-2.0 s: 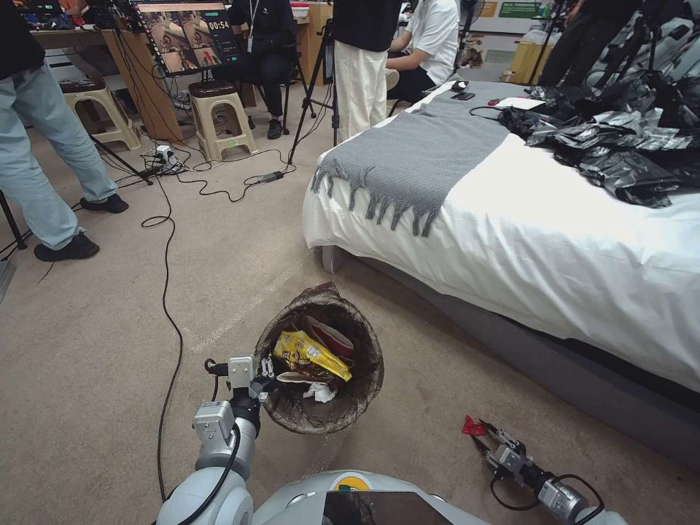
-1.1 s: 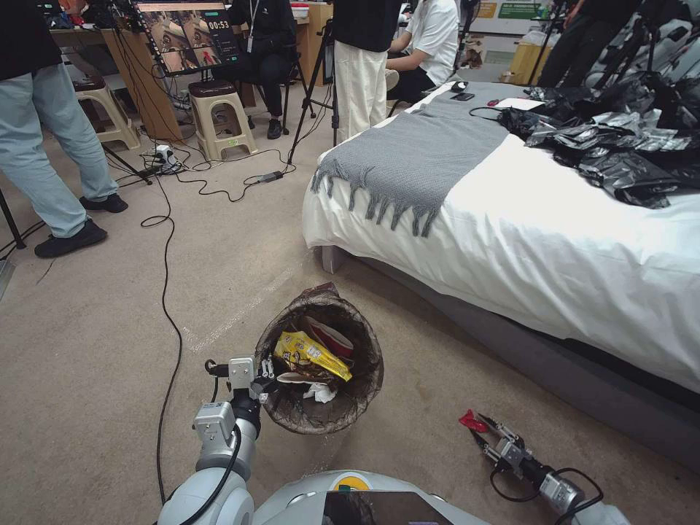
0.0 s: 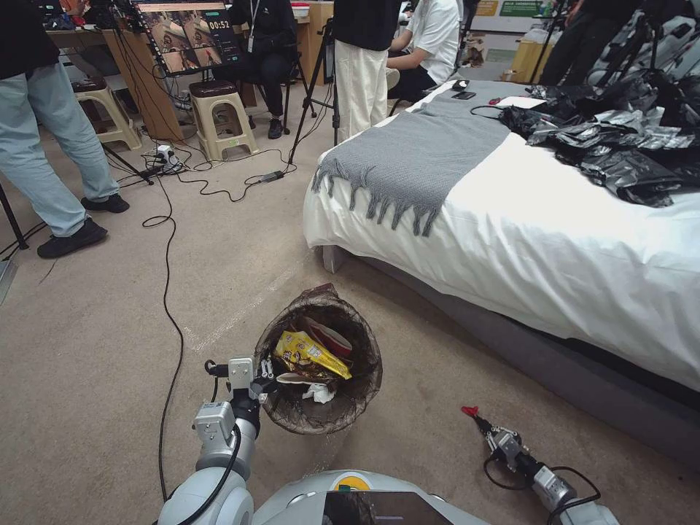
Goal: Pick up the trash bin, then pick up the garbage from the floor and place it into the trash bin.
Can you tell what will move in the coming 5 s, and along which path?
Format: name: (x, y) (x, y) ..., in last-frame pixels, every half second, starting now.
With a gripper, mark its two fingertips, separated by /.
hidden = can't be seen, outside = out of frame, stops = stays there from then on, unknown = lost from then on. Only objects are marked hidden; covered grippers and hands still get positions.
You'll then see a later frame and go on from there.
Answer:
trash bin with dark liner: (318, 364) (322, 367) (327, 373) (329, 374) (329, 374) (329, 373) (325, 368) (322, 362) (319, 359) (316, 356) (313, 354)
small red scrap: (469, 411) (463, 325) (353, 334) (348, 352) (355, 362) (353, 364) (349, 360) (347, 355) (345, 352) (342, 348) (339, 344)
robot's left gripper: (270, 343)/(270, 343) (274, 345)/(274, 345) (281, 348)/(282, 348) (285, 350)/(285, 350) (284, 349)/(284, 349) (283, 348)/(284, 348) (281, 348)/(281, 348) (275, 341)/(275, 341) (272, 337)/(272, 337) (267, 333)/(267, 333) (263, 331)/(263, 331)
robot's right gripper: (487, 438)/(487, 438) (460, 325)/(460, 325) (363, 341)/(363, 341) (353, 353)/(351, 356) (359, 344)/(343, 368) (369, 337)/(342, 378) (392, 303)/(354, 341) (462, 304)/(413, 314) stops

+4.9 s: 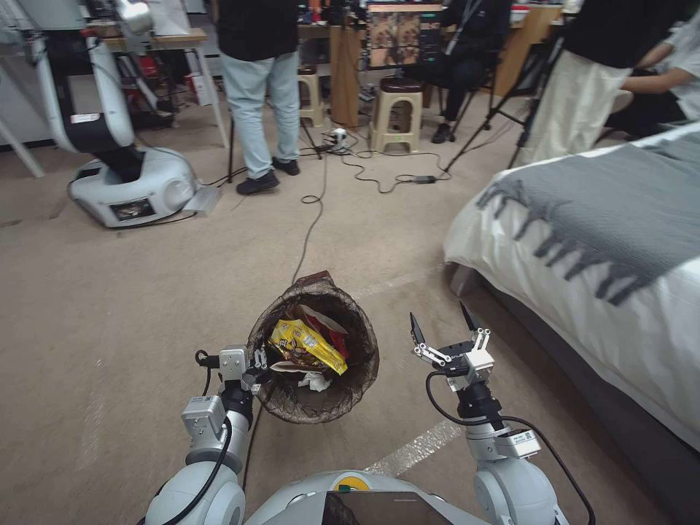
trash bin with dark liner: (314, 354) (312, 352) (318, 355) (357, 399) (373, 411) (375, 407) (372, 395) (374, 397) (372, 395) (375, 387) (378, 379)
small red scrap: (339, 345) (337, 342) (343, 346) (389, 396) (410, 414) (413, 407) (408, 393) (409, 395) (407, 394) hidden hidden
robot's left gripper: (264, 331)/(264, 331) (262, 330)/(262, 330) (269, 332)/(269, 332) (311, 369)/(311, 369) (326, 393)/(326, 393) (334, 383)/(334, 383) (332, 375)/(332, 375) (336, 378)/(336, 378) (335, 381)/(336, 381) (330, 384)/(344, 380) (324, 380)/(347, 373)
robot's right gripper: (460, 304)/(413, 315) (458, 304)/(412, 316) (456, 305)/(409, 317) (455, 307)/(409, 319) (456, 306)/(410, 318) (447, 307)/(402, 322) (443, 306)/(398, 323) (440, 307)/(394, 325) (438, 309)/(393, 328) stops

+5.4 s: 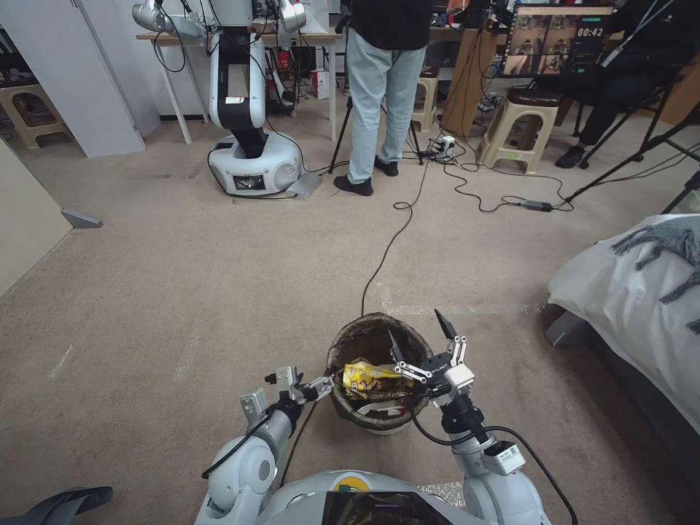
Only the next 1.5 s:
robot's left gripper: (313, 377)/(344, 369) (281, 359)/(315, 353) (250, 342)/(290, 339) (224, 326)/(271, 323)
robot's right gripper: (435, 313)/(391, 332) (437, 311)/(393, 328) (450, 304)/(404, 315) (487, 298)/(437, 302)

